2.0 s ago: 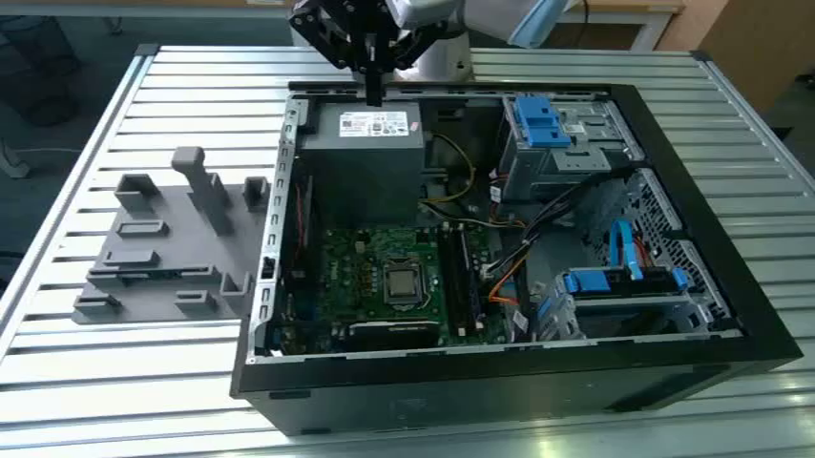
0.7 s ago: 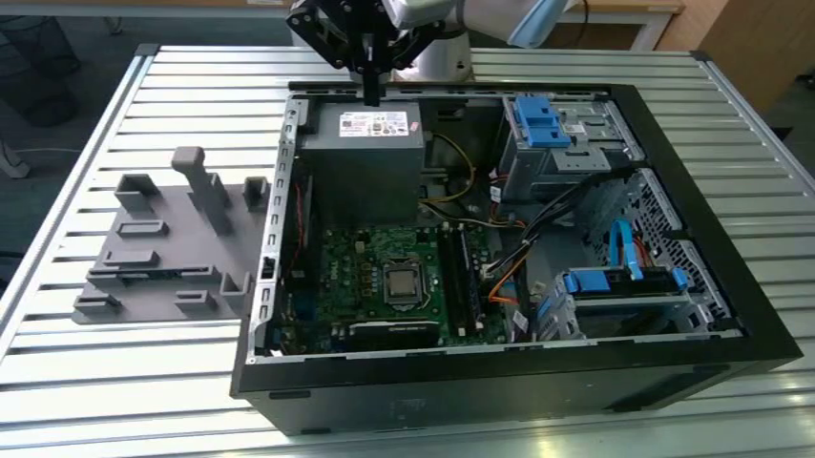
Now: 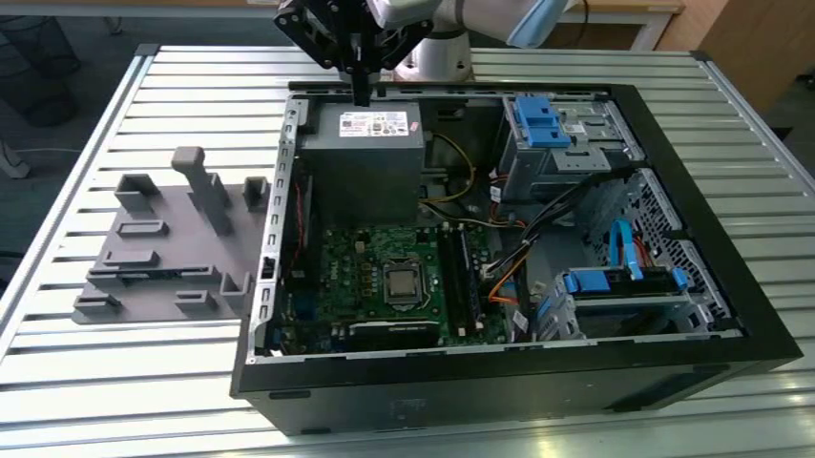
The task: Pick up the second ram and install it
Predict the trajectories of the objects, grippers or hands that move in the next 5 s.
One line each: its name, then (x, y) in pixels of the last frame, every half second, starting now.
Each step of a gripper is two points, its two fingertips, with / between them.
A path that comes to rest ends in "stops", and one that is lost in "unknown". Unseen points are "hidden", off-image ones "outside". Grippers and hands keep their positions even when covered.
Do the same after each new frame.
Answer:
gripper: (362, 103)/(362, 103) (356, 103)/(355, 103) (352, 103)/(352, 103) (352, 103)/(351, 103) (346, 103)/(345, 103) (335, 103)/(334, 103) (324, 103)/(324, 103) (317, 104)/(316, 103) (309, 104)/(309, 104) (303, 104)/(302, 104) (298, 104)/(297, 104)

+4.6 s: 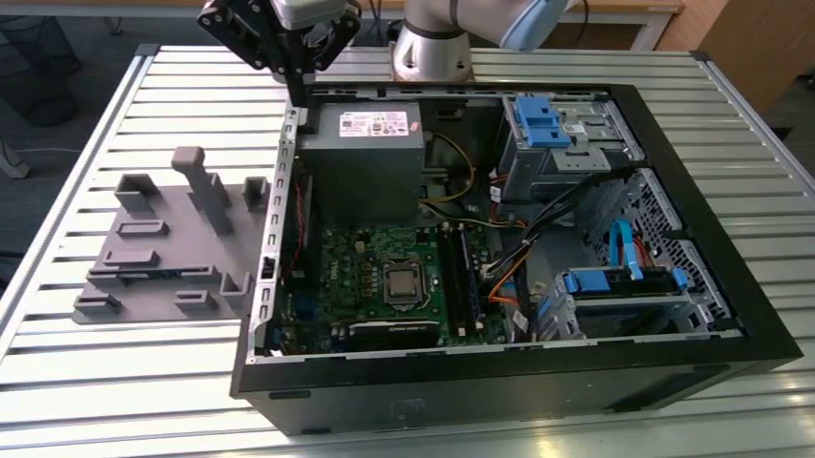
gripper: (302, 104)/(301, 104) (297, 104)/(296, 104) (292, 104)/(292, 104) (288, 105)/(288, 105) (284, 105)/(283, 105) (279, 105)/(278, 105) (274, 106)/(273, 106) (269, 106)/(269, 106) (266, 106)/(265, 106) (262, 107)/(262, 107) (258, 107)/(257, 107)

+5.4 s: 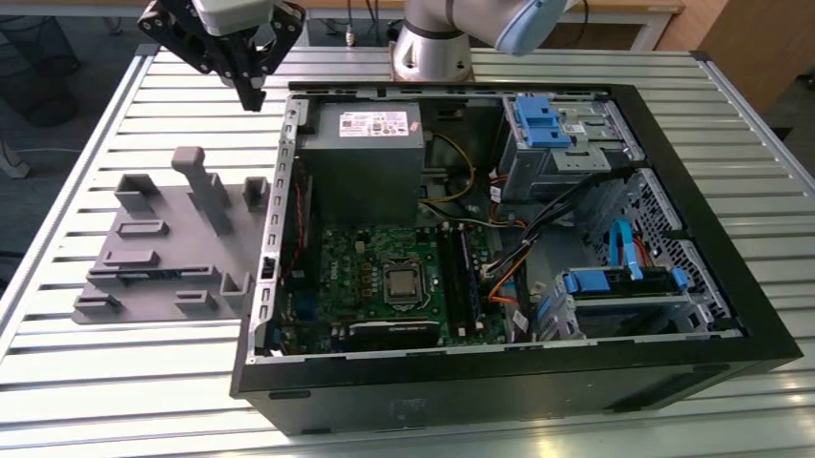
gripper: (255, 108)/(254, 108) (250, 108)/(250, 108) (246, 108)/(245, 108) (236, 109)/(236, 109) (229, 109)/(228, 109) (219, 110)/(219, 110) (213, 114)/(213, 114) (208, 119)/(208, 119) (203, 125)/(202, 125) (189, 128)/(189, 128) (169, 130)/(168, 130)

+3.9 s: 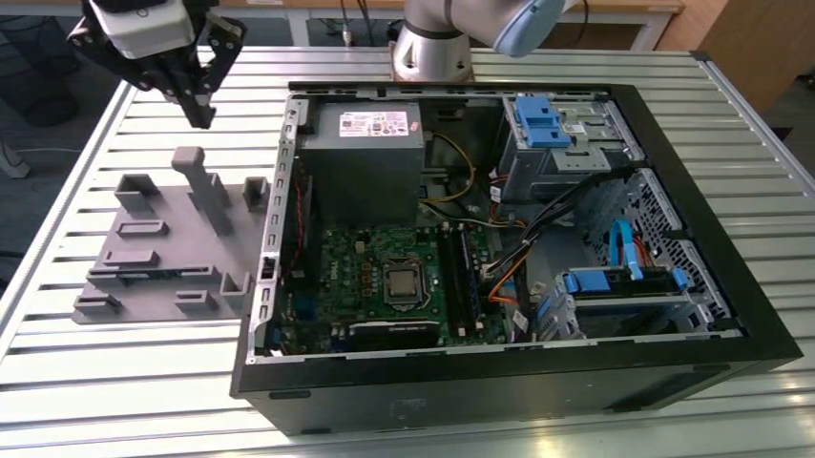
gripper: (204, 124)/(204, 124) (193, 127)/(193, 127) (173, 129)/(172, 129) (154, 134)/(153, 134) (129, 136)/(128, 136) (103, 137)/(102, 137) (91, 138)/(90, 138) (88, 139)/(88, 139) (81, 144)/(80, 144) stops

